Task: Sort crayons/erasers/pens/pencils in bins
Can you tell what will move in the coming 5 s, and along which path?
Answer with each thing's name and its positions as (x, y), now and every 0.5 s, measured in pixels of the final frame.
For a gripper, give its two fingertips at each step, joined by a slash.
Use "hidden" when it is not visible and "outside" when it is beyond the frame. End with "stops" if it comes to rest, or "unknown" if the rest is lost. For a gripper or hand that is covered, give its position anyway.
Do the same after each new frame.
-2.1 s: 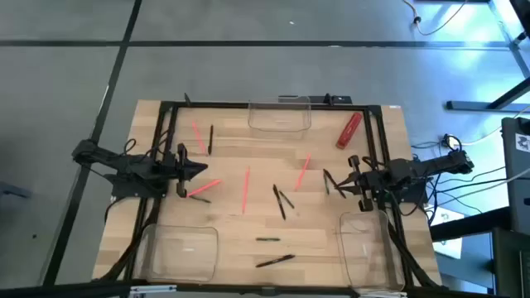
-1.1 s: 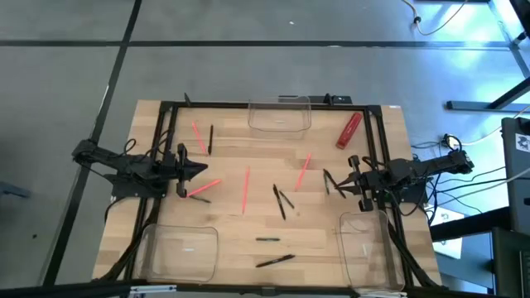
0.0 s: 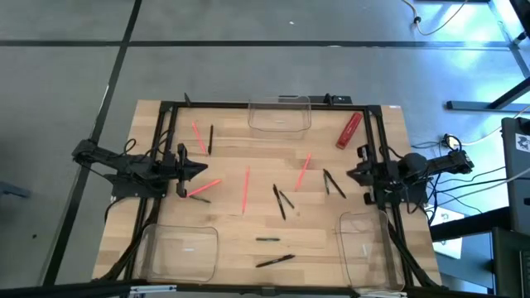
robot's left gripper: (208, 167)/(208, 167) (208, 167)/(208, 167) (193, 147)/(193, 147) (193, 123)/(193, 123) (199, 141)/(199, 141) (201, 142)/(201, 142) (208, 162)/(208, 162) (209, 169)/(209, 170) (212, 171)/(214, 175) (217, 179)/(219, 183) (217, 179)/(219, 182)
robot's right gripper: (347, 172)/(346, 171) (346, 161)/(346, 159) (345, 149)/(346, 148) (344, 150)/(345, 148) (343, 150)/(343, 149) (323, 168)/(323, 166) (309, 184)/(309, 182) stops

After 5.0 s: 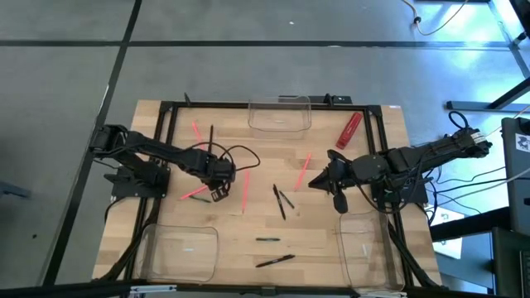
pink pen: (200, 190) (200, 190) (200, 190) (200, 189) (201, 189) (201, 188) (196, 197) (188, 213) (178, 242) stops
robot's left gripper: (217, 179)/(219, 182) (218, 178)/(220, 182) (218, 179)/(220, 183) (218, 181)/(219, 182) (219, 181)/(219, 181) (221, 181)/(221, 181) (219, 183)/(219, 184) (207, 211)/(207, 211) (201, 238)/(201, 238) (200, 245)/(200, 245) (202, 243)/(202, 243)
robot's right gripper: (308, 186)/(308, 185) (309, 186)/(308, 185) (309, 186)/(308, 185) (308, 186)/(308, 185) (309, 186)/(308, 185) (309, 188)/(309, 187) (309, 188)/(309, 187) (309, 188)/(309, 187) (309, 190)/(309, 189) (312, 198)/(312, 197) (312, 198)/(312, 197)

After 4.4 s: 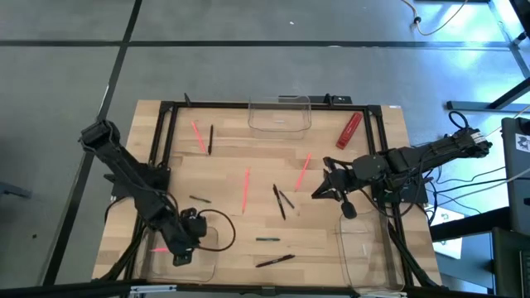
robot's left gripper: (199, 245)/(199, 246) (202, 243)/(202, 244) (202, 240)/(202, 243) (201, 239)/(201, 244) (201, 239)/(201, 244) (209, 221)/(208, 226) (211, 214)/(211, 219) stops
robot's right gripper: (312, 198)/(312, 197) (312, 198)/(312, 197) (312, 198)/(311, 197) (312, 198)/(311, 197) (312, 198)/(311, 197) (308, 184)/(308, 183) (301, 197)/(301, 197) (289, 201)/(290, 200) (284, 204)/(286, 201) (284, 200)/(288, 195) (284, 201)/(288, 197)

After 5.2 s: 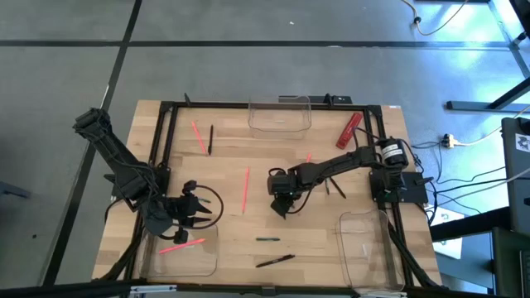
robot's right gripper: (285, 202)/(288, 197) (287, 200)/(290, 196) (289, 197)/(290, 196) (289, 197)/(290, 196) (289, 198)/(290, 197) (287, 198)/(288, 198) (287, 197)/(288, 196) (294, 202)/(295, 201) (327, 218)/(328, 217) (355, 238)/(356, 237) (361, 240)/(363, 239)

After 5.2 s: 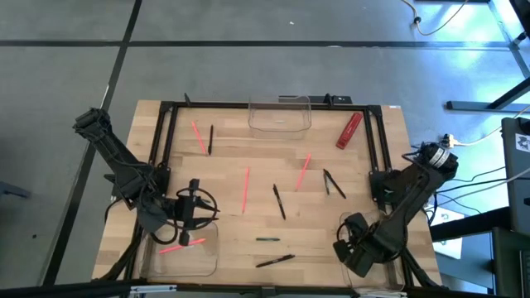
robot's left gripper: (219, 212)/(218, 219) (219, 212)/(218, 219) (219, 212)/(218, 219) (219, 212)/(218, 219) (219, 212)/(218, 218) (219, 212)/(218, 218) (219, 212)/(218, 218) (221, 207)/(221, 214) (224, 201)/(223, 207) stops
robot's right gripper: (357, 244)/(358, 244) (351, 247)/(352, 246) (349, 247)/(354, 245) (343, 248)/(348, 246) (336, 231)/(341, 228) (305, 213)/(310, 209) (278, 199)/(282, 194) (274, 189)/(279, 185) (273, 191)/(278, 188) stops

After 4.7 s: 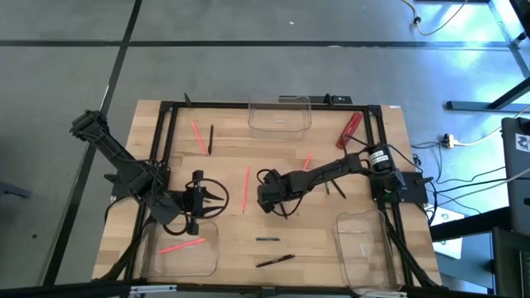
black pen: (280, 202) (280, 197) (281, 192) (278, 178) (278, 140) (280, 117) (280, 111) (280, 111) (280, 112) hidden (278, 112)
robot's left gripper: (224, 201)/(223, 207) (224, 201)/(223, 207) (224, 201)/(223, 207) (224, 201)/(223, 206) (225, 191)/(226, 196) (228, 176)/(229, 181) (228, 170)/(230, 175) stops
robot's right gripper: (273, 193)/(278, 190) (276, 191)/(277, 190) (274, 190)/(276, 189) (268, 172)/(270, 171) (264, 131)/(265, 129) (264, 109)/(265, 107) stops

